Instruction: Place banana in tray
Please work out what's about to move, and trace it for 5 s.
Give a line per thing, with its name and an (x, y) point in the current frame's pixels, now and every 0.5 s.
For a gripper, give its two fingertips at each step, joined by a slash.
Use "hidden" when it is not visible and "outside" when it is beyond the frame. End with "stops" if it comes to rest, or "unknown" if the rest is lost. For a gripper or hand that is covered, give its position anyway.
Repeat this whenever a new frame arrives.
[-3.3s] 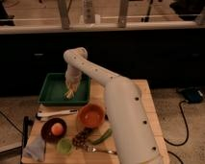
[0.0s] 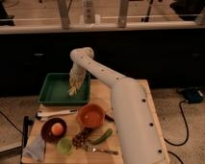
yellow banana piece: (72, 91) (73, 92) (73, 92) (76, 95) stops
robot gripper: (70, 92)/(74, 93) (70, 92)/(75, 93) (71, 91)/(75, 93) (66, 85)/(82, 92) (64, 82)/(85, 91) stops

